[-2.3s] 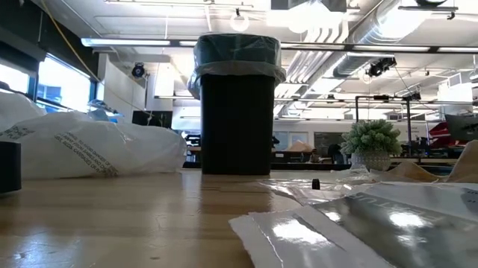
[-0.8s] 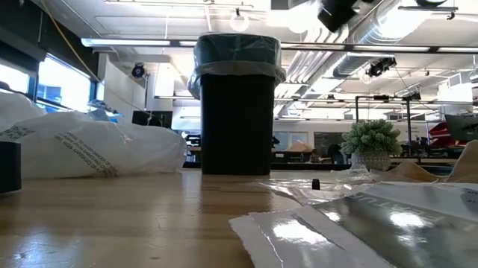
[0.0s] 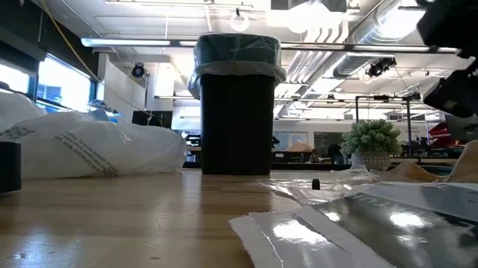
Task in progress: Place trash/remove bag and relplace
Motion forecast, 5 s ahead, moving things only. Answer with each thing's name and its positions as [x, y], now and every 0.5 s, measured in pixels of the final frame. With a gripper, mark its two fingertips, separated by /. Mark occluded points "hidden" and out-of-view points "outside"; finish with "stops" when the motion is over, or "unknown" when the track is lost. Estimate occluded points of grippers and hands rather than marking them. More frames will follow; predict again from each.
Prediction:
translucent plastic pouch: hidden hidden [451, 168] [412, 139] [332, 46] hidden hidden hidden hidden hidden hidden
robot's right gripper: outside outside/[460, 187] [476, 210]/[461, 201] [431, 167]/[431, 167] outside outside [241, 53]/[244, 54] [260, 12]/[261, 19] outside/[409, 8] outside outside

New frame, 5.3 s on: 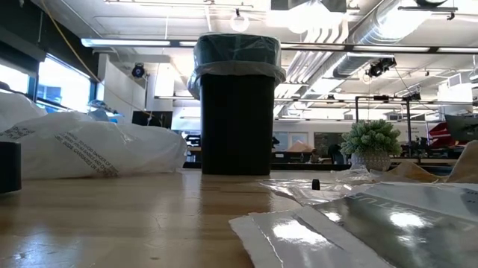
glossy torn paper packaging: [373, 227] [372, 227] [372, 227] [372, 227] [372, 227] [372, 227] [372, 227] [380, 224] [391, 221] [396, 204] [396, 202]
brown paper scrap: [437, 170] [437, 170] [437, 170] [437, 170] [437, 170] [437, 170] [437, 170] [436, 172] [434, 176] [400, 167] [394, 167]
robot's right gripper: outside outside outside [238, 16]/[238, 16] [245, 57]/[247, 60] [240, 52]/[243, 57] outside outside outside/[398, 71] [372, 154]/[359, 148] [430, 106]/[418, 125]

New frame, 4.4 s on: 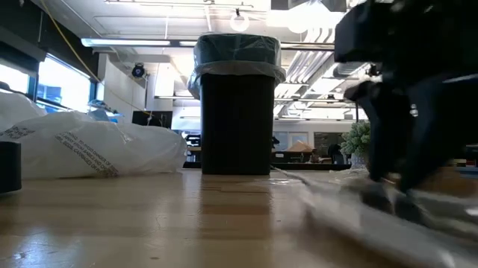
glossy torn paper packaging: [400, 218] [397, 203] [392, 197] hidden hidden hidden hidden hidden hidden hidden hidden
brown paper scrap: [433, 179] [394, 167] hidden hidden hidden hidden [236, 27] hidden hidden hidden hidden
crumpled clear plastic wrapper: [357, 176] [351, 173] hidden hidden hidden [379, 177] stops
robot's left gripper: outside outside [301, 184]/[301, 184] [307, 149]/[307, 149] outside outside outside outside outside outside [201, 23]/[201, 23]
robot's right gripper: [392, 190]/[371, 182] [414, 79]/[403, 92] [389, 159]/[389, 196] [364, 179]/[363, 186] outside outside [241, 51]/[241, 51] [246, 73]/[248, 75] [251, 23]/[257, 31] outside [396, 44]/[394, 45]

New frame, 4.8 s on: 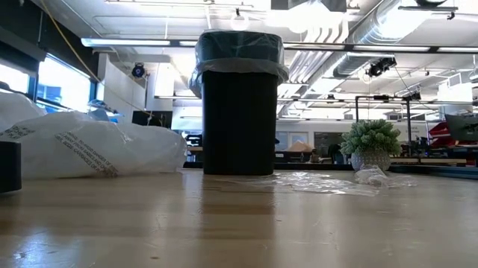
large clear plastic sheet: [308, 183] [308, 183] [312, 181] [317, 178] [325, 164] [332, 138] hidden [233, 19] hidden hidden hidden
crumpled clear plastic wrapper: [379, 177] [379, 177] [376, 177] [374, 177] [383, 178] [406, 177] [400, 177] stops
small clear plastic film: hidden hidden hidden hidden hidden [266, 105] [207, 164] [170, 189] stops
robot's left gripper: outside [245, 95]/[245, 95] [258, 190]/[258, 190] [272, 202]/[272, 202] [278, 166]/[278, 166] [240, 23]/[240, 23] outside outside outside outside outside
robot's right gripper: outside [381, 136]/[379, 145] [335, 166]/[345, 182] [299, 170]/[308, 188] [302, 191]/[303, 192] [299, 63]/[299, 63] outside [233, 43]/[233, 43] [239, 51]/[245, 56] outside/[272, 6] [320, 81]/[318, 97]

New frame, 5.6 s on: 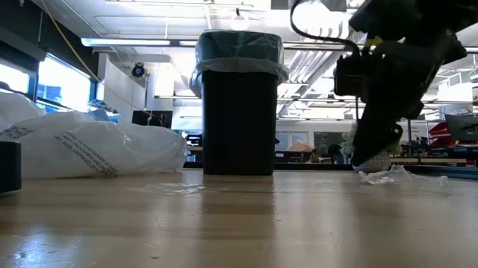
robot's left gripper: outside outside outside outside outside outside [195, 42]/[196, 28] [193, 179]/[191, 179] [200, 191]/[200, 191] [207, 136]/[206, 136] [182, 204]/[166, 210]
robot's right gripper: [353, 147]/[351, 163] [359, 187]/[351, 187] [408, 183]/[395, 177] [345, 114]/[344, 114] outside [246, 22]/[251, 29] outside outside outside outside outside

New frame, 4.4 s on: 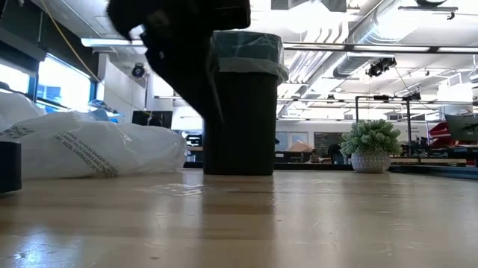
black trash bin with liner: [239, 102] [239, 102] [239, 102] [239, 102] [239, 102] [239, 102] [239, 102] [239, 99] [249, 91] [270, 86] [283, 90]
small clear plastic film: [173, 190] [175, 189] [191, 181] hidden hidden [239, 27] hidden hidden hidden hidden hidden
robot's left gripper: [219, 126]/[219, 125] [187, 192]/[172, 196] [184, 198]/[183, 199] outside [241, 36]/[243, 37] [237, 12]/[245, 12] [237, 36]/[241, 33] [242, 47]/[244, 44] outside outside outside
robot's right gripper: outside outside outside outside outside outside [386, 6]/[384, 8] [390, 12]/[386, 14] outside outside outside

